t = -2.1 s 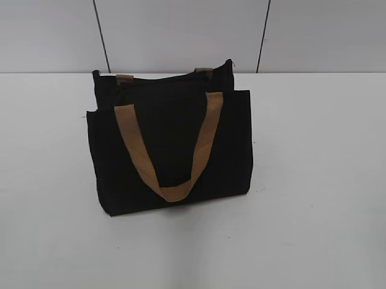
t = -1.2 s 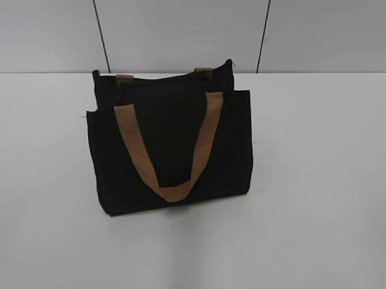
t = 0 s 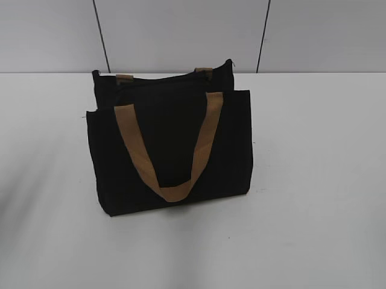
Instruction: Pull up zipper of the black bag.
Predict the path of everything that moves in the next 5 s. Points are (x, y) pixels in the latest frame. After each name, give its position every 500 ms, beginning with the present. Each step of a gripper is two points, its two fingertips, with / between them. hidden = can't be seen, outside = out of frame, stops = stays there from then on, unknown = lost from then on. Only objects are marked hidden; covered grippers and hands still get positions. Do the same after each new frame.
robot's left gripper: outside outside/(5, 77) (11, 102)/(29, 104) (49, 132)/(64, 135) (72, 170)/(87, 175) (72, 177)/(93, 184) (81, 153)/(100, 160) (99, 141)/(114, 149) (103, 147)/(118, 155) (106, 145)/(111, 148) (106, 138)/(106, 138)

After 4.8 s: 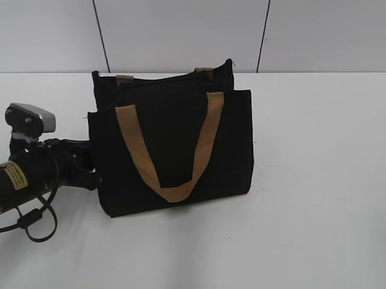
metal zipper pull with ring: hidden (77, 89) (100, 100) (101, 100) (102, 100) (102, 101) (102, 99) (102, 96) stops
robot's left gripper: (108, 145)/(108, 145) (96, 115)/(96, 115) (64, 70)/(65, 70) (63, 69)/(64, 69) (64, 70)/(64, 70) (64, 72)/(65, 72) (65, 73)/(65, 73) (65, 72)/(65, 72) (66, 64)/(66, 64) (71, 65)/(71, 65) (71, 65)/(71, 65)
robot's right gripper: outside outside outside outside outside (349, 152)/(372, 120) (220, 119)/(239, 89) (110, 144)/(130, 112) (85, 130)/(107, 105) (88, 127)/(108, 106) (85, 129)/(104, 107)

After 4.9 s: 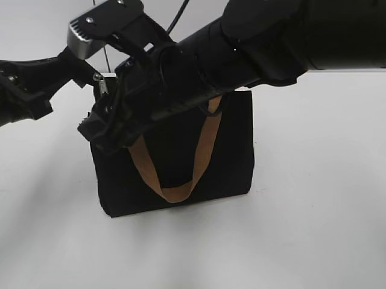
metal zipper pull with ring: (104, 94) (105, 94) (108, 94) (106, 95) (108, 91) (126, 89) (148, 89) (178, 81) (211, 75) (225, 78) (220, 82)
robot's left gripper: (71, 65)/(71, 65) (71, 65)/(71, 65) (77, 66)/(77, 66) (78, 67)/(78, 67) (76, 86)/(76, 86) (66, 115)/(66, 115) (59, 123)/(59, 123) (58, 125)/(58, 125) (58, 125)/(58, 125) (58, 125)/(58, 125) (51, 125)/(64, 128)
robot's right gripper: (85, 127)/(104, 106) (99, 125)/(118, 105) (99, 123)/(118, 104) (103, 112)/(114, 103) (115, 97)/(115, 97) (131, 93)/(131, 93) (157, 89)/(157, 89) (189, 79)/(189, 79) (229, 73)/(229, 73) (239, 78)/(239, 78) (234, 74)/(249, 67)

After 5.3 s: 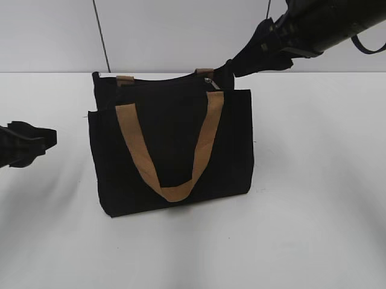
robot's left gripper: (36, 135)/(56, 137) outside/(15, 116) outside/(17, 151) outside outside outside stops
robot's right gripper: (235, 69)/(254, 60) (236, 88)/(253, 79) (249, 77)/(267, 67) (304, 48)/(325, 35) outside outside stops

